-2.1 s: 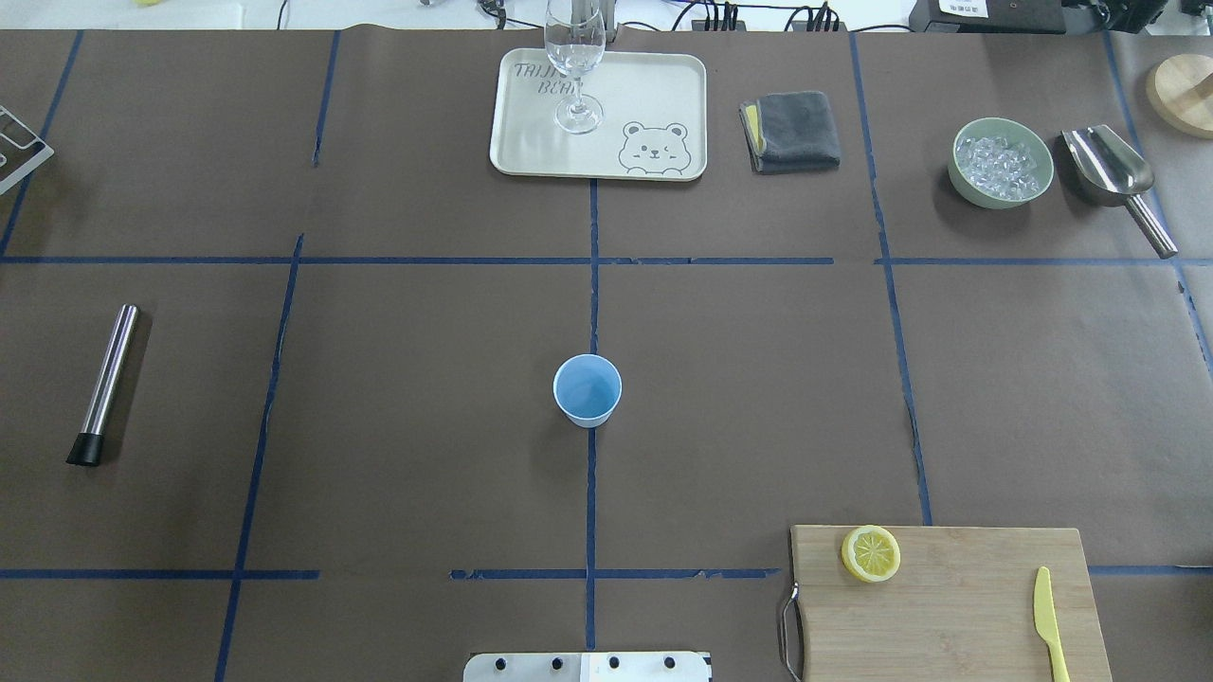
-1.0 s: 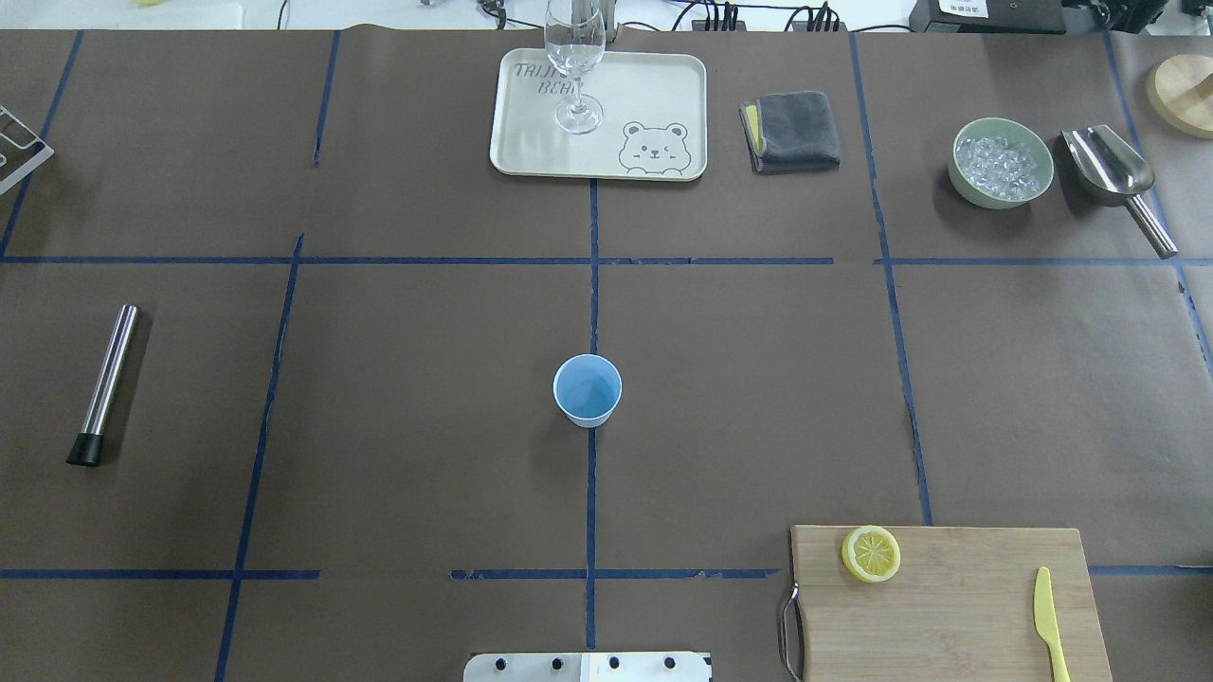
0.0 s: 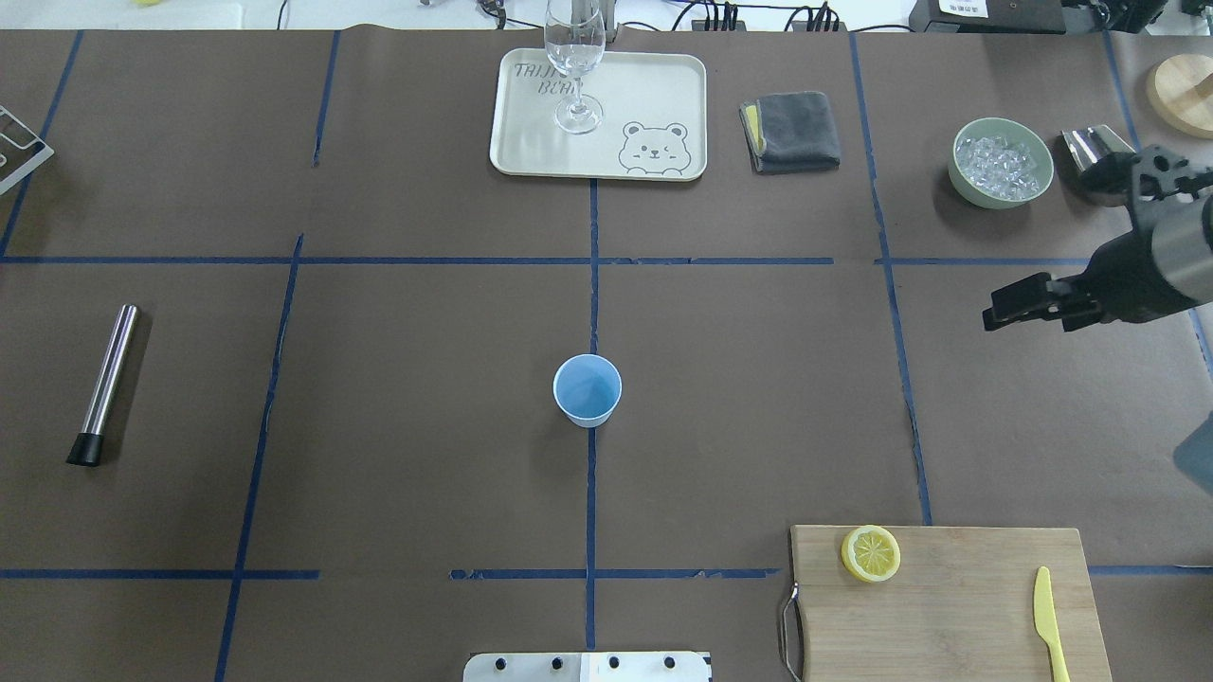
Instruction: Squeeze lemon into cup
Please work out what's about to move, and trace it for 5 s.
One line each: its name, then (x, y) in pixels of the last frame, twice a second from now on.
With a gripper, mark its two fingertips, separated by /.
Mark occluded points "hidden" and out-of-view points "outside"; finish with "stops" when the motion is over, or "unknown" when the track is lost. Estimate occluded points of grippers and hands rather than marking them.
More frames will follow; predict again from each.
lemon slice: (872, 553) (872, 553) (872, 553) (872, 553) (872, 553) (872, 553) (873, 549) (874, 544) (876, 539) (877, 525) (868, 503)
robot's right gripper: (984, 328)/(1059, 328) (864, 439)/(942, 446) (844, 522)/(920, 527) (845, 549)/(920, 552) (838, 558)/(913, 560) (838, 564)/(910, 565) (847, 562)/(901, 563) (849, 560)/(896, 561) (851, 555)/(896, 556) (849, 544)/(892, 546) (844, 526)/(885, 528)

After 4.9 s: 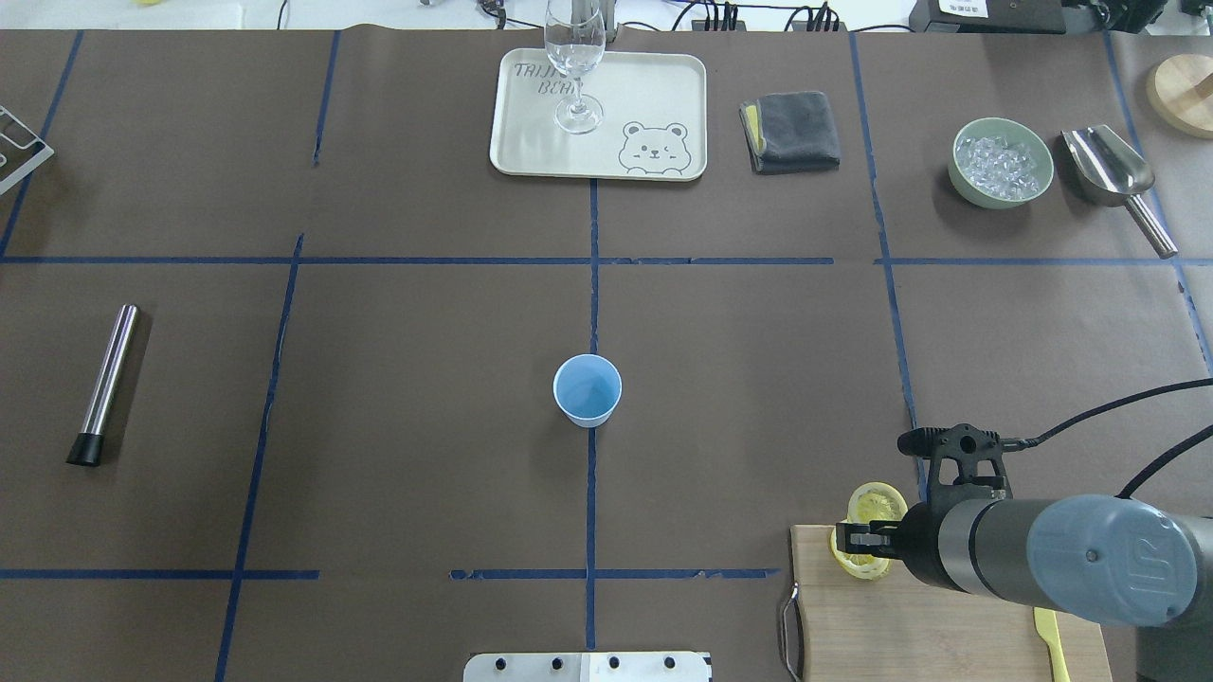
lemon slice: (877, 510) (815, 463) (752, 417) (674, 365) (614, 343) (593, 343) hidden hidden hidden (588, 396) (588, 396)
robot's left gripper: outside outside outside outside outside outside outside outside outside outside (25, 275)/(96, 280)
robot's right gripper: (846, 530)/(886, 531) (814, 499)/(854, 502) (730, 444)/(773, 448) (638, 389)/(681, 393) (581, 368)/(623, 371) (573, 373)/(615, 375) (562, 378)/(622, 380) (550, 381)/(627, 384) (620, 349)/(700, 346) (772, 266)/(855, 256) (999, 217)/(1078, 203)

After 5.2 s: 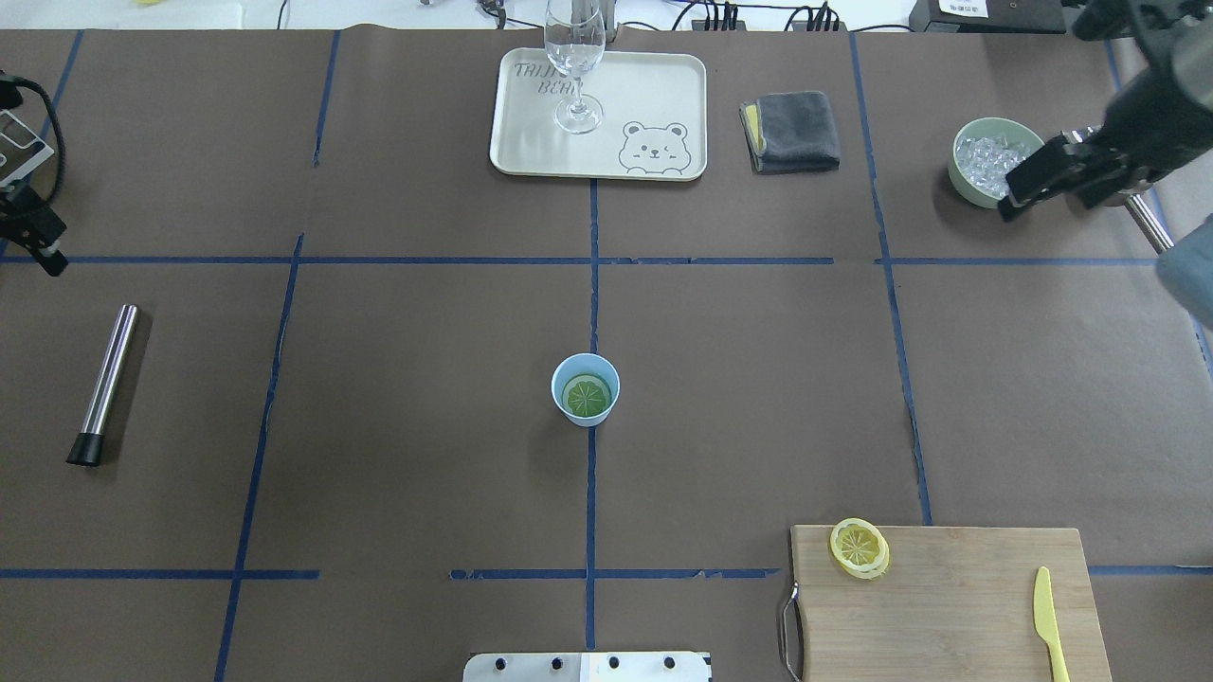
steel muddler with black tip: (106, 385) (106, 385) (106, 385) (106, 385) (106, 385) (104, 385) (109, 373) (137, 311) (211, 228) (304, 235) (400, 259)
robot's left gripper: (59, 304)/(126, 309) (82, 324)/(144, 327) (110, 335)/(171, 337) (120, 343)/(181, 344) (123, 349)/(181, 350) (133, 355)/(172, 356) (150, 349)/(168, 349) (169, 289)/(189, 291) (221, 193)/(243, 198) (369, 166)/(391, 171) (468, 193)/(492, 196)
robot's right gripper: (1078, 217)/(1155, 206) (1122, 226)/(1198, 218) (1125, 226)/(1201, 218) (1124, 225)/(1200, 218) (1122, 223)/(1198, 216) (1121, 222)/(1198, 215) (1122, 221)/(1198, 213) (1128, 214)/(1205, 206) (1153, 210)/outside (1192, 218)/outside outside

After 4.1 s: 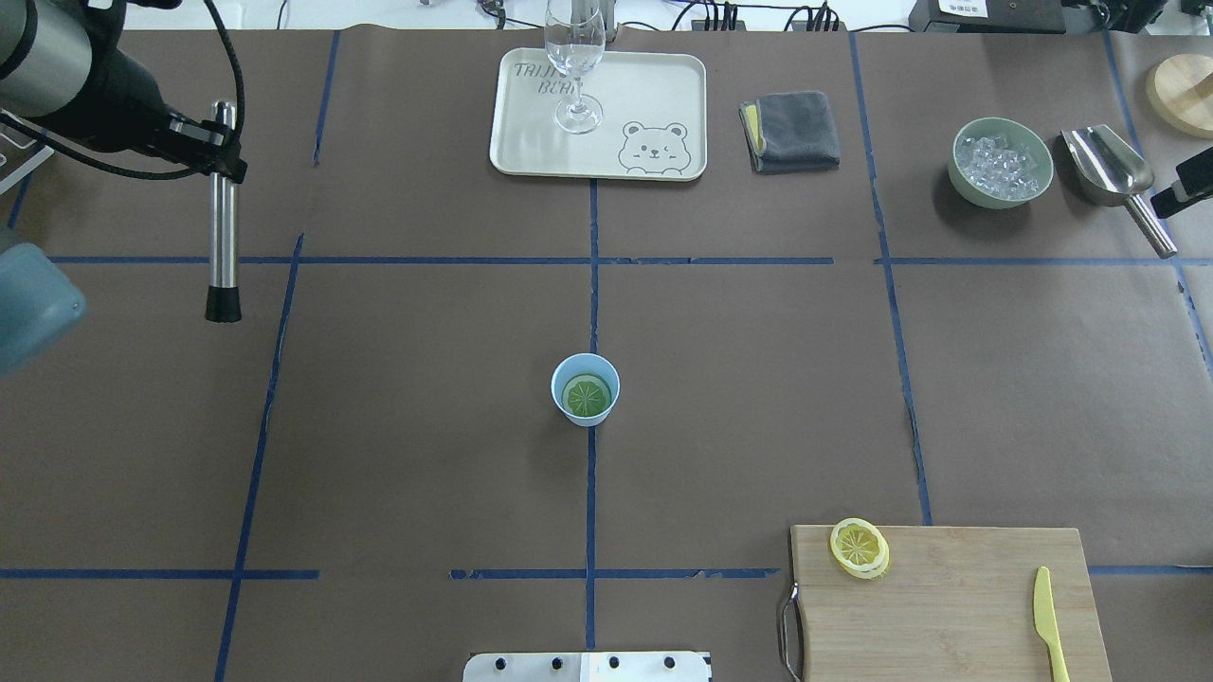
steel muddler with black tip: (224, 214) (320, 239) (416, 263) (512, 287) (541, 310) (556, 318) (565, 330) (564, 331) (537, 290) (489, 271) (386, 313)
robot's left gripper: (238, 182)/(260, 187) (393, 170)/(416, 175) (477, 200)/(501, 202) (504, 259)/(528, 259) (526, 279)/(549, 279) (545, 285)/(567, 285) (554, 294)/(576, 295) (560, 310)/(581, 311) (555, 282)/(578, 284) (483, 225)/(504, 229) (353, 233)/(374, 234)
robot's right gripper: (1158, 210)/outside (1199, 223)/outside outside outside outside outside outside outside outside outside outside

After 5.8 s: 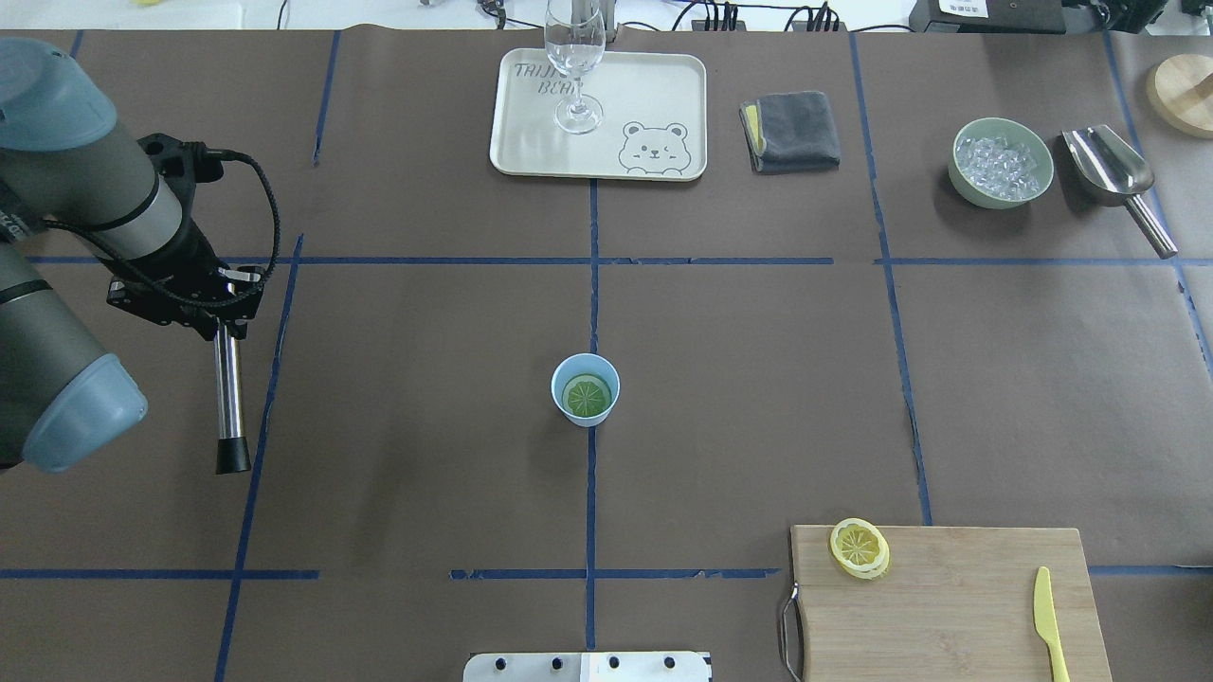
steel muddler with black tip: (227, 379) (209, 395) (186, 409) (181, 412) (184, 408) stops
robot's left gripper: (247, 332)/(271, 331) (225, 360)/(248, 360) (209, 372)/(231, 373) (211, 374)/(233, 375) (217, 369)/(241, 370) (194, 348)/(253, 350) (169, 271)/(242, 268) (26, 179)/(102, 188) outside outside outside

